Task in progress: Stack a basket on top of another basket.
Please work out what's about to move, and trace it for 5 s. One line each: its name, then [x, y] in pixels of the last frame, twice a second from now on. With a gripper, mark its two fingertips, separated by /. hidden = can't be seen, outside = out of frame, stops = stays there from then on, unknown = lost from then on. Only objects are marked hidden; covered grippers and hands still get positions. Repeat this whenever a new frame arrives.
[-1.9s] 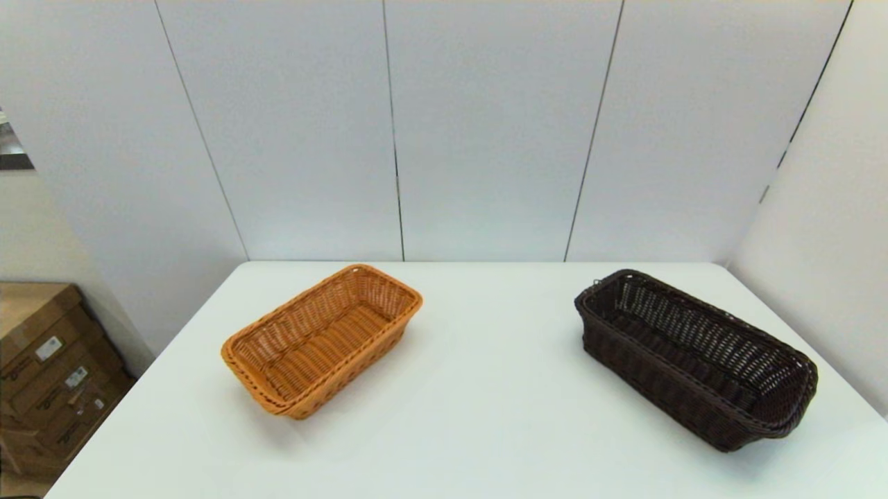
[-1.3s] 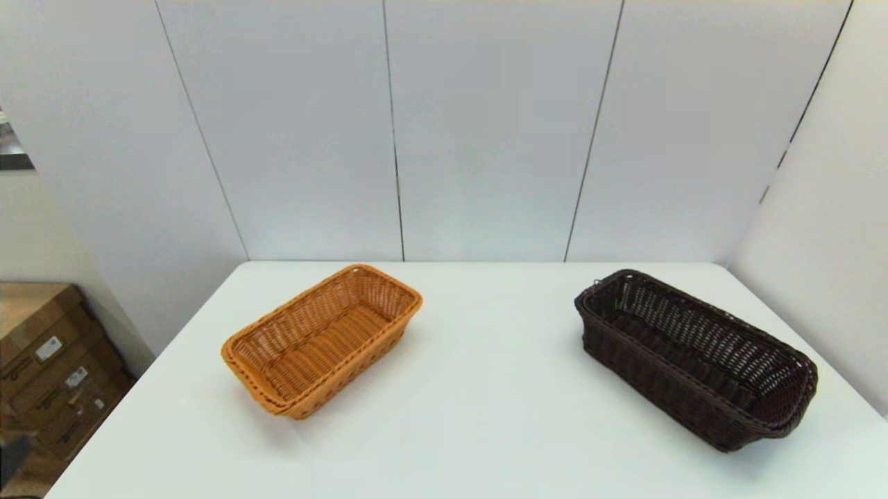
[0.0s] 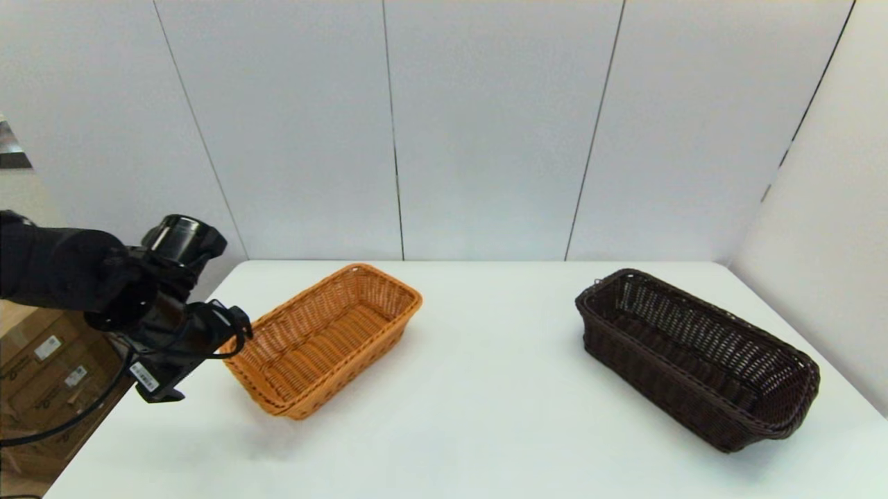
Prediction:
orange wicker basket: [323, 341] [323, 341] [326, 340] [341, 342] [352, 345] [360, 339] [367, 328] [388, 333] [418, 349] [448, 365] [453, 368]
robot's left gripper: [179, 391]/[240, 334] [232, 404]/[286, 355] [252, 418]/[298, 378] [268, 405]/[286, 389] [271, 393]/[285, 380] [272, 375]/[284, 362] [274, 351]/[285, 338] [313, 355]/[327, 344] [355, 355]/[368, 347] [367, 367]/[380, 359] [368, 375]/[381, 367]

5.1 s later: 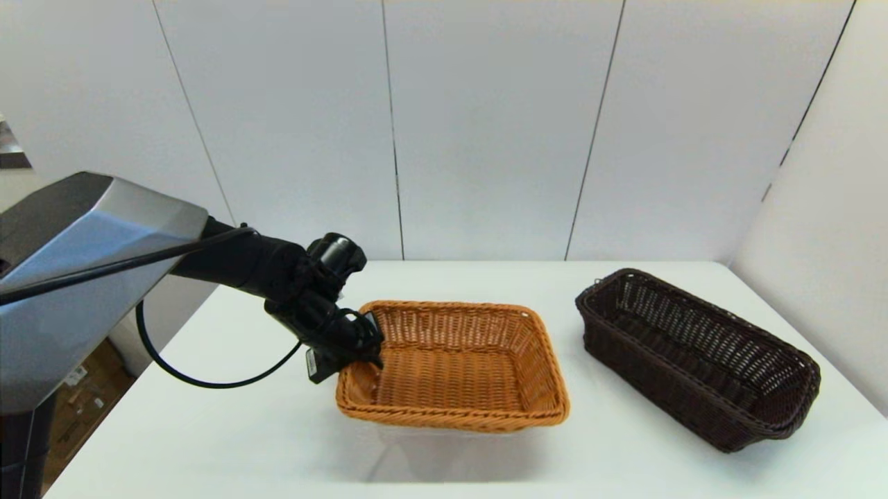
robot's left gripper: [368, 376]/[380, 367] [367, 378]/[380, 370] [369, 379]/[382, 371] [370, 379]/[383, 371] [360, 387]/[393, 364] [349, 380]/[394, 350] [313, 363]/[367, 329] [253, 343]/[317, 301] [139, 379]/[229, 331] outside/[92, 414] outside

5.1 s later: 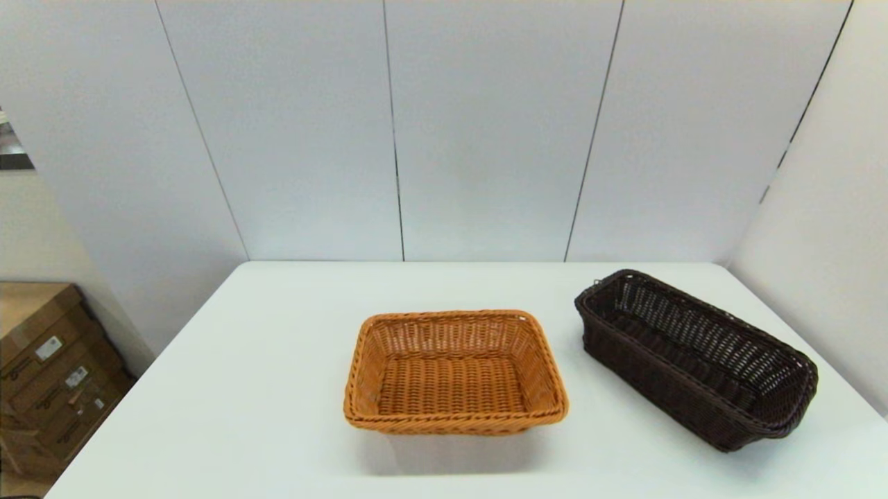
robot's right gripper: outside outside outside outside outside outside outside outside outside [824, 378]/outside [735, 352]/[830, 395]

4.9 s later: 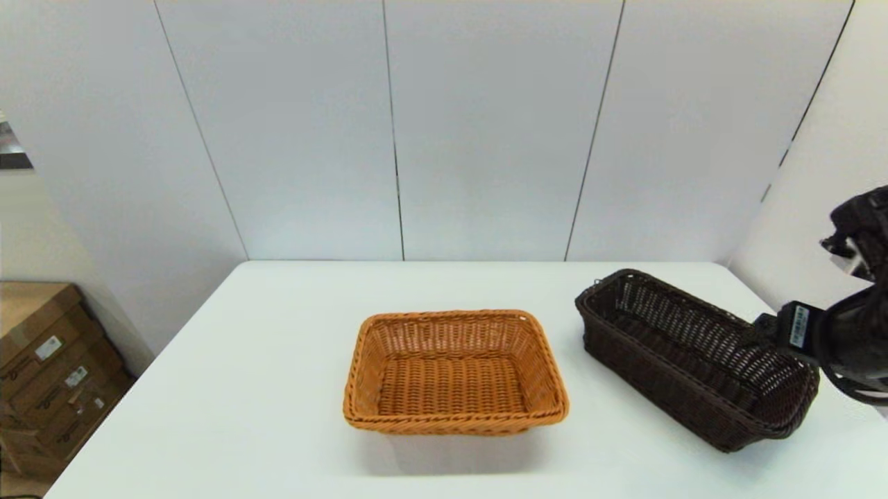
dark brown wicker basket: [697, 359] [697, 359] [697, 359] [697, 359] [697, 359] [697, 359] [700, 352] [704, 346] [703, 326] [699, 298] [654, 301]
robot's right gripper: [743, 351]/[841, 388] [735, 357]/[828, 405] [756, 376]/[849, 428] [741, 393]/[828, 444] [738, 398]/[820, 453] [755, 412]/[797, 441] [762, 418]/[772, 426] [765, 397]/[774, 406] [769, 378]/[777, 387] [771, 352]/[779, 361] [740, 342]/[748, 350]

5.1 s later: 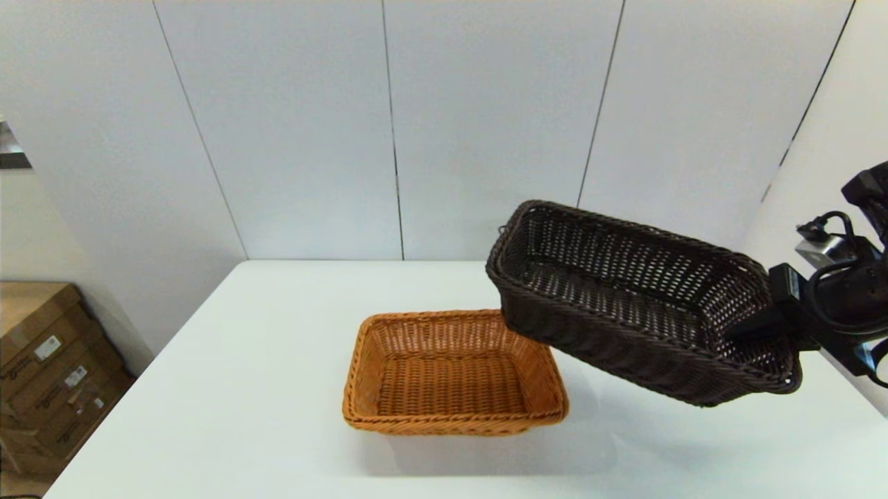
dark brown wicker basket: [642, 302] [579, 312] [519, 316] [469, 331] [454, 332] [459, 331] [463, 336] [460, 342] [457, 348] [457, 349] [472, 344]
robot's right gripper: [728, 342]/[736, 350] [671, 343]/[680, 349] [611, 334]/[619, 338] [558, 338]/[565, 342] [534, 336]/[542, 339] [538, 335]/[546, 338] [541, 341]/[548, 344] [538, 345]/[545, 348] [536, 351]/[543, 354] [536, 355]/[543, 357] [524, 348]/[559, 358]

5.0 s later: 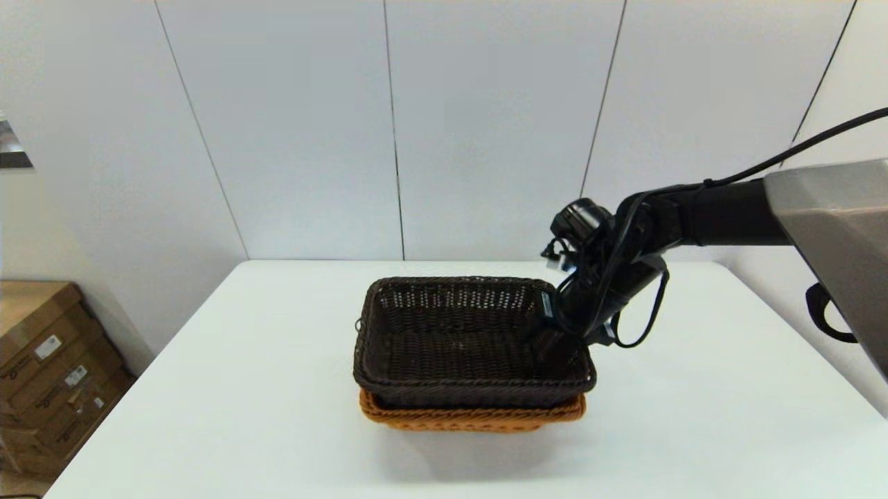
robot's right gripper: [524, 348]/[559, 358] [518, 334]/[566, 348] [514, 324]/[569, 341] [516, 309]/[574, 327] [541, 278]/[602, 301] [632, 257]/[697, 288] [851, 274]/outside outside outside stops

